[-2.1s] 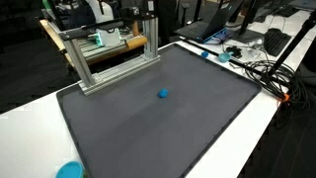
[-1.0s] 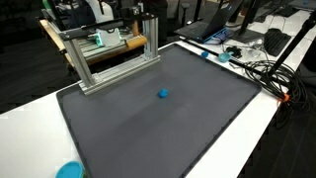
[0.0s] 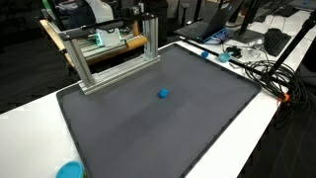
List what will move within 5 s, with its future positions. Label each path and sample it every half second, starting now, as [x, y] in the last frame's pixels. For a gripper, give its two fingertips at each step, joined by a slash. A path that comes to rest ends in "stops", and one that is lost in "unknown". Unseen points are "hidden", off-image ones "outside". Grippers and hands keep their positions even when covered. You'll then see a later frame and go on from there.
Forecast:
gripper: outside outside outside [123, 4]/[141, 2] [123, 4]/[141, 2] [124, 8]/[142, 6] [126, 8]/[143, 5] [127, 8]/[144, 5] [126, 12]/[143, 9] stops

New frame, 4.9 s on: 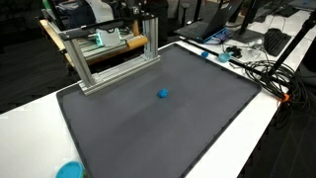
wooden dough roller: [136, 34] [137, 34] [137, 34] [136, 34] [136, 34] [134, 32] [134, 32] [137, 31] [143, 30] [149, 30] [163, 37]
gripper: [127, 12]/[142, 11] [128, 13]/[142, 12] [129, 13]/[139, 13] [128, 13]/[140, 12] [129, 14]/[139, 13] [130, 10]/[139, 10] [130, 11]/[139, 11] [130, 12]/[138, 11] [130, 11]/[139, 9] [143, 5]/[153, 3] [156, 9]/[167, 7]

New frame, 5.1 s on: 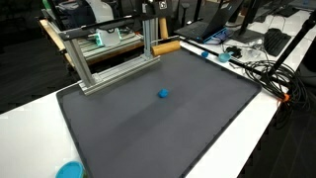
wooden dough roller: [164, 38] [163, 37] [167, 32] [168, 38] [161, 52] [161, 58] [164, 65] [163, 69] [163, 73] [163, 75] [163, 77]
gripper: [155, 10]/[166, 8] [154, 9]/[165, 7] [165, 1]/[176, 2] [165, 9]/[176, 9] [155, 27]/[165, 24] [155, 33]/[165, 30] [160, 44]/[169, 41] [163, 46]/[172, 43] [160, 53]/[169, 50] [158, 54]/[168, 51] [159, 56]/[168, 53]

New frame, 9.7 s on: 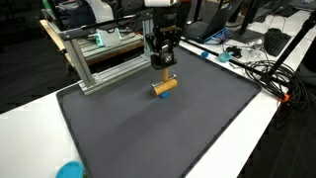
wooden dough roller: [165, 81] [164, 82] [164, 84] [164, 85] [163, 86] [162, 87] [159, 85] [155, 82] [156, 80] [160, 77] [162, 79]
gripper: [160, 61]/[169, 58] [160, 64]/[169, 61] [161, 64]/[170, 62] [162, 66]/[171, 64] [158, 68]/[168, 66] [157, 68]/[166, 66] [156, 67]/[165, 65] [154, 66]/[163, 64] [151, 64]/[160, 62] [155, 57]/[164, 54] [158, 61]/[168, 58]

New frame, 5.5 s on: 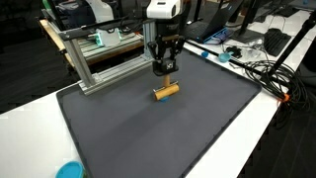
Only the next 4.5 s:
wooden dough roller: [166, 87] [165, 85] [160, 81] [160, 80] [160, 79] [162, 80] [161, 84] stops
gripper: [162, 68]/[171, 65] [159, 65]/[169, 62] [154, 61]/[165, 58] [150, 57]/[160, 54] [149, 57]/[159, 55] [156, 60]/[166, 57] [155, 64]/[165, 62] [156, 64]/[165, 62] [157, 65]/[166, 63] [157, 67]/[167, 65]

